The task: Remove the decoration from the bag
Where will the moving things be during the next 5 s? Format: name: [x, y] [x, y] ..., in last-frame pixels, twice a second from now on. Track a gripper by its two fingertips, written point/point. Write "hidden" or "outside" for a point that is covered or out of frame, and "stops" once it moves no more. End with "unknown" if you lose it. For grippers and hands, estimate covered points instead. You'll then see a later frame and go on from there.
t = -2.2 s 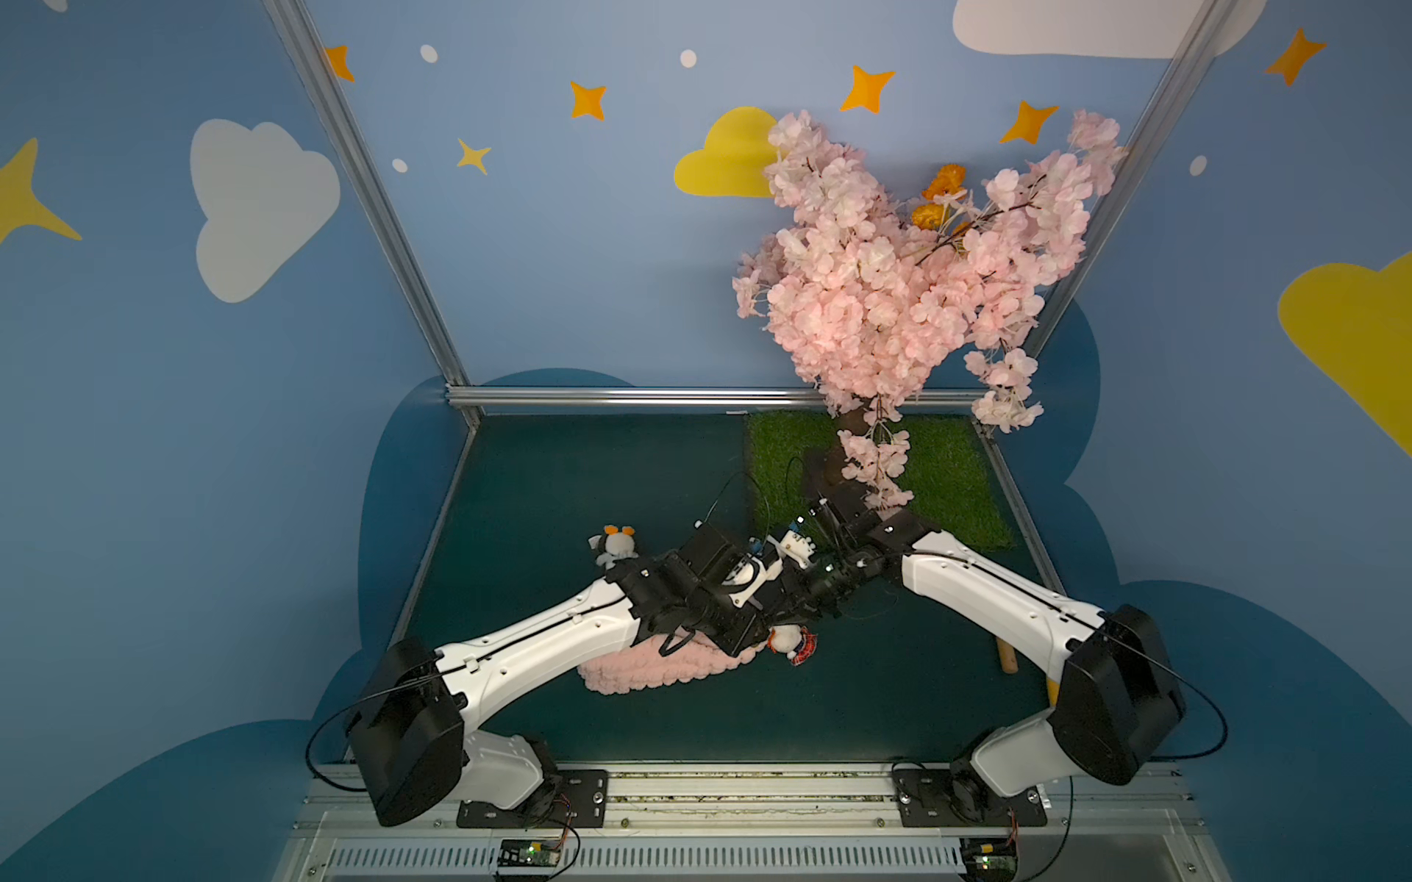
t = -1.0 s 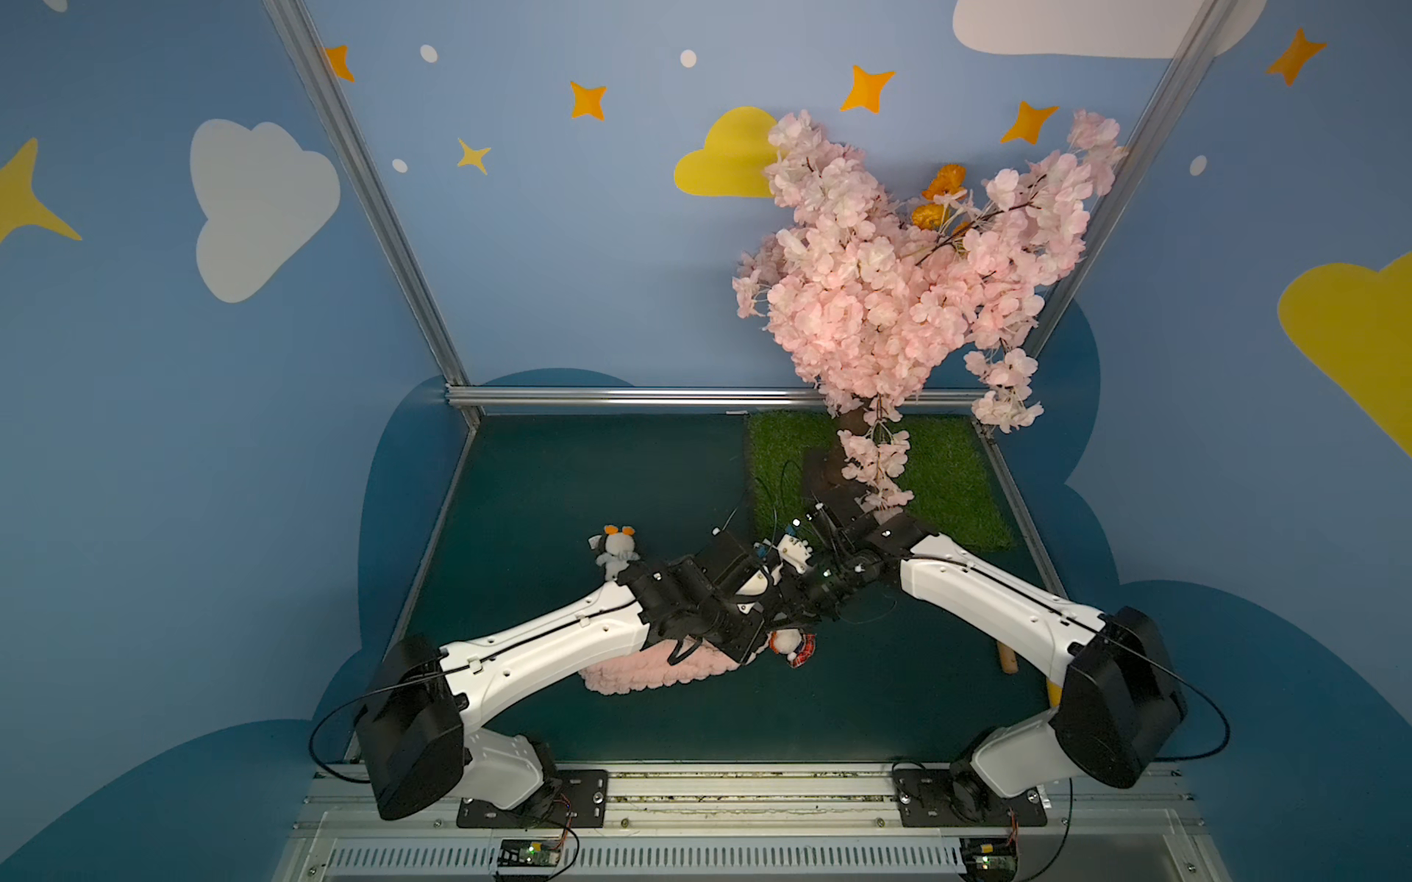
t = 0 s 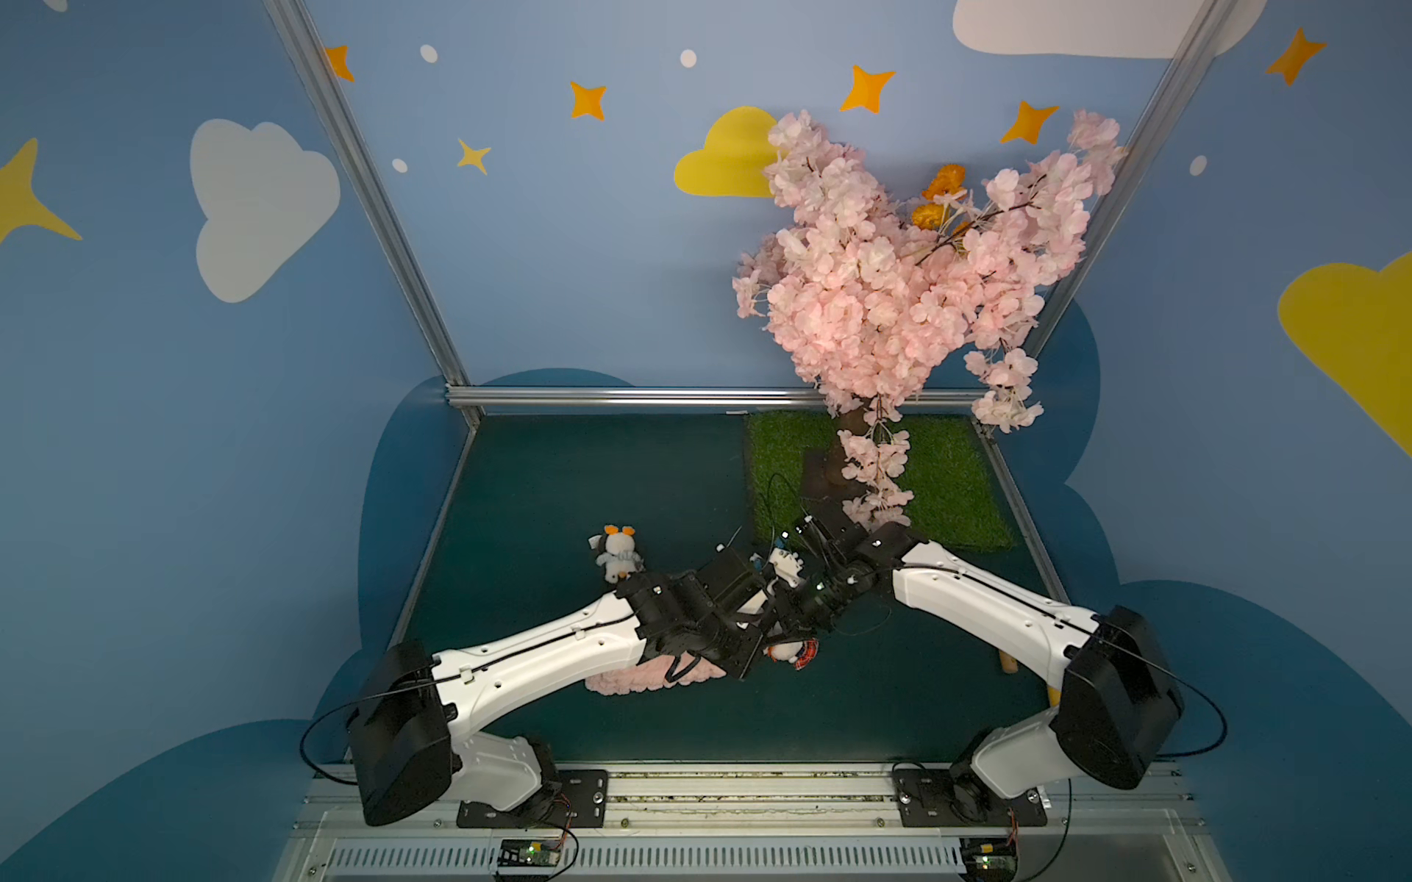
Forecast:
red and white doll charm: [792, 650] [792, 654] [783, 662] [776, 673] [770, 678] [764, 684] [752, 695] [750, 697] [766, 659] [819, 630] [845, 635]
left gripper: [772, 639]/[763, 648] [767, 645]/[758, 654] [757, 653]/[748, 662] [749, 662]/[740, 671] [741, 667]/[732, 675] [732, 672]/[723, 681] [719, 679]/[710, 688] [715, 681]/[706, 690] [708, 613]/[697, 631] [681, 555]/[673, 574] [663, 534]/[657, 551]
right gripper: [766, 631]/[774, 639] [762, 636]/[771, 645] [756, 643]/[765, 651] [749, 651]/[758, 660] [741, 656]/[749, 664] [732, 661]/[740, 670] [719, 668]/[728, 677] [717, 668]/[726, 677] [777, 633]/[783, 639] [825, 617]/[832, 625] [833, 620]/[839, 628]

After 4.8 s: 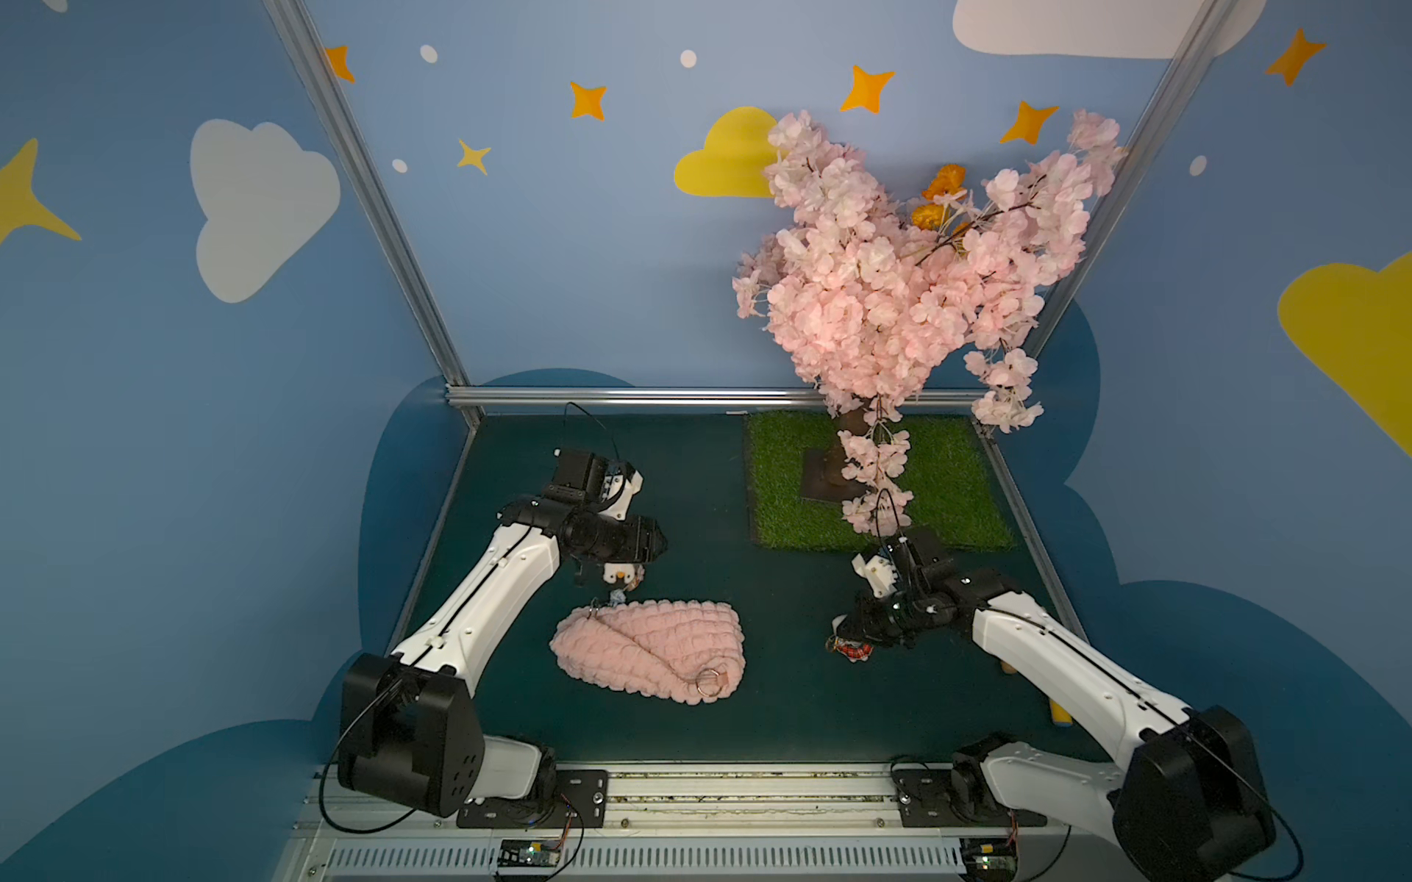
pink quilted bag: [653, 650] [653, 650] [653, 650] [653, 650] [653, 650] [657, 652] [680, 653] [686, 651] [686, 648] [697, 639] [715, 617]
left gripper: [666, 534]/[660, 551] [657, 534]/[652, 549] [650, 532]/[645, 549] [626, 554]/[623, 574] [601, 587]/[595, 605] [608, 598]/[603, 611] [629, 609]/[623, 620] [635, 606]/[629, 617] [638, 600]/[631, 611] [638, 602]/[631, 613] [638, 587]/[631, 598]
right gripper: [838, 628]/[845, 637] [824, 606]/[830, 615] [824, 591]/[833, 605] [827, 583]/[839, 604] [833, 579]/[849, 606] [814, 618]/[825, 649] [760, 653]/[780, 681] [726, 664]/[749, 688] [699, 670]/[724, 690] [724, 639]/[739, 650] [746, 613]/[759, 624]

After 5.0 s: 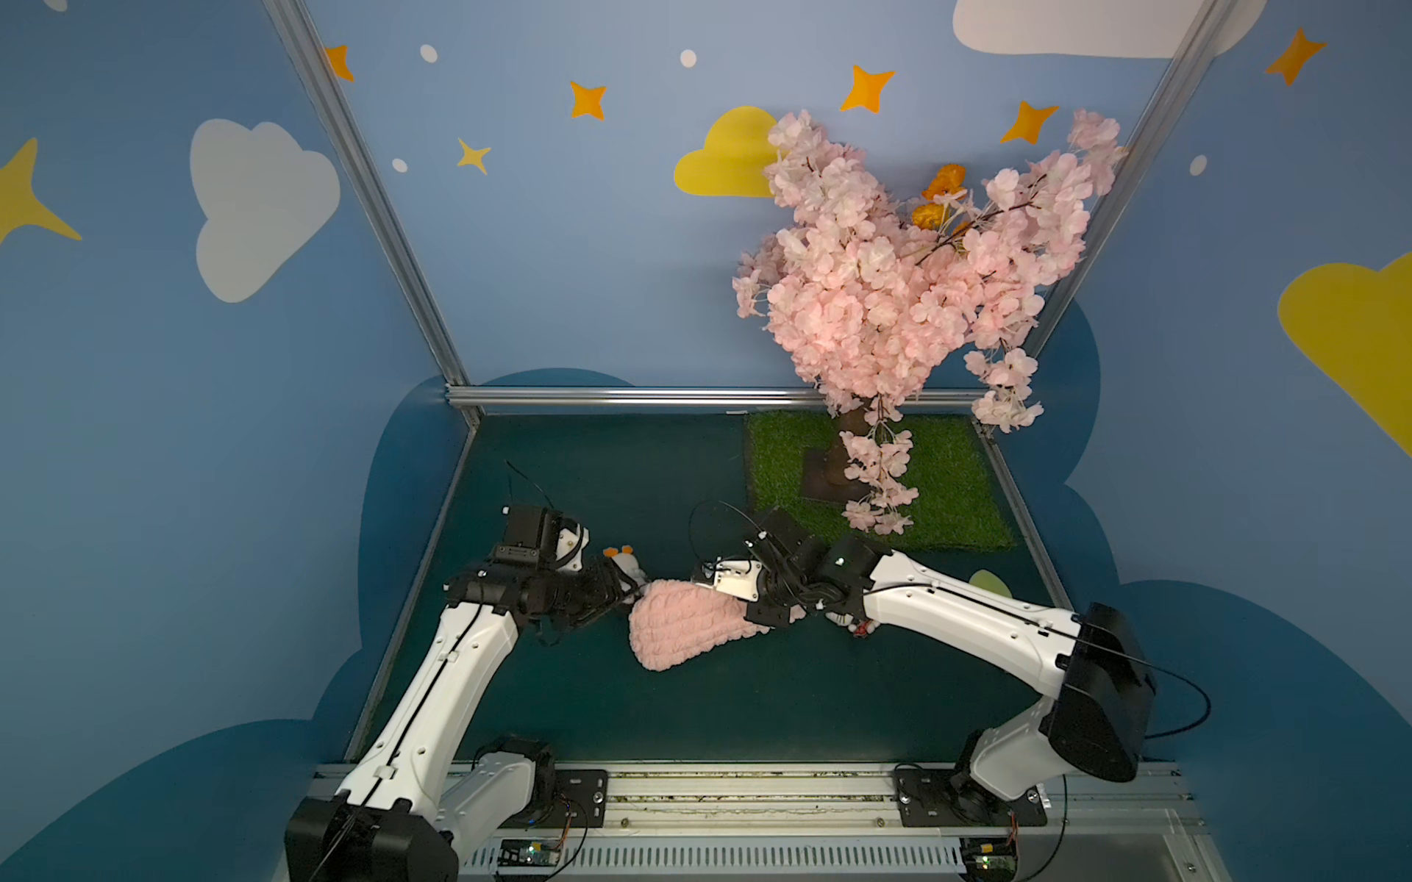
left gripper: [638, 587]/[631, 598] [651, 593]/[642, 613] [657, 604]/[646, 624] [655, 587]/[646, 606] [657, 592]/[647, 612] [659, 597]/[648, 618] [660, 599]/[649, 619] [659, 587]/[650, 605] [653, 573]/[646, 592] stops
right gripper: [746, 613]/[759, 624] [752, 631]/[763, 639] [757, 635]/[768, 644] [761, 637]/[772, 646] [762, 639]/[773, 648] [763, 641]/[774, 649] [764, 642]/[775, 650] [766, 643]/[778, 651] [766, 640]/[779, 650] [744, 622]/[765, 636] [697, 595]/[730, 615]

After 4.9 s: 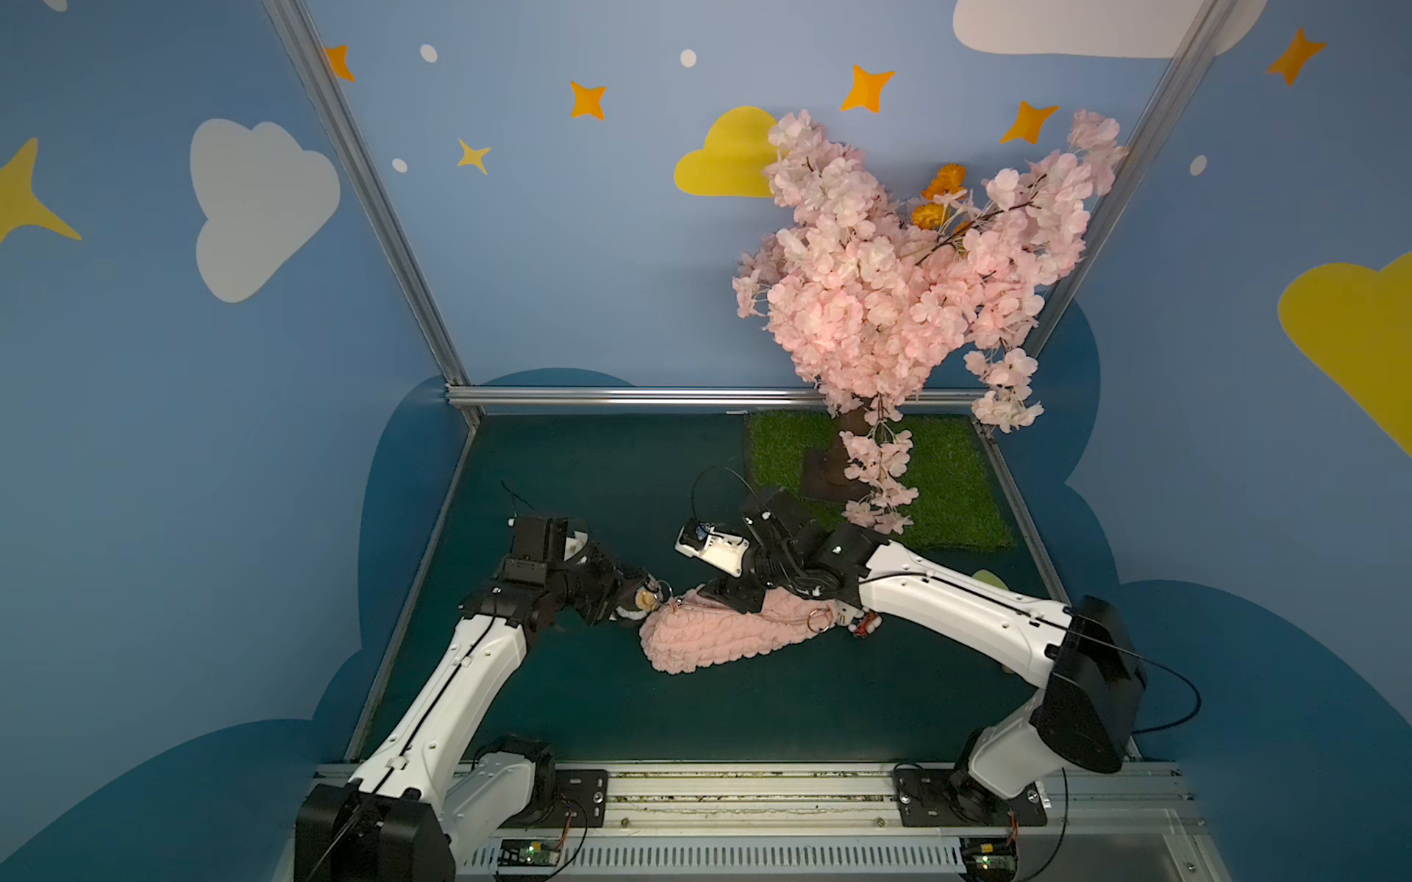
grey plush charm with orange feet: [633, 595] [632, 592] [629, 587] [627, 581] [627, 581] [627, 582] [624, 587] [616, 598] [609, 611] [607, 621] [607, 630]
left gripper: [646, 578]/[638, 598] [643, 574]/[634, 596] [645, 570]/[637, 591] [650, 565]/[643, 585] [653, 573]/[646, 591] [655, 583]/[648, 599] [658, 594]/[652, 609] [654, 588]/[647, 607] [652, 587]/[645, 607] [664, 606]/[657, 622] [675, 616]/[668, 628]
right gripper: [702, 593]/[735, 613] [667, 606]/[700, 625] [657, 602]/[692, 622] [659, 588]/[697, 612] [674, 600]/[705, 619] [691, 615]/[714, 629] [697, 622]/[721, 634] [704, 627]/[728, 640] [708, 627]/[731, 641] [712, 620]/[733, 634] [715, 615]/[735, 628]

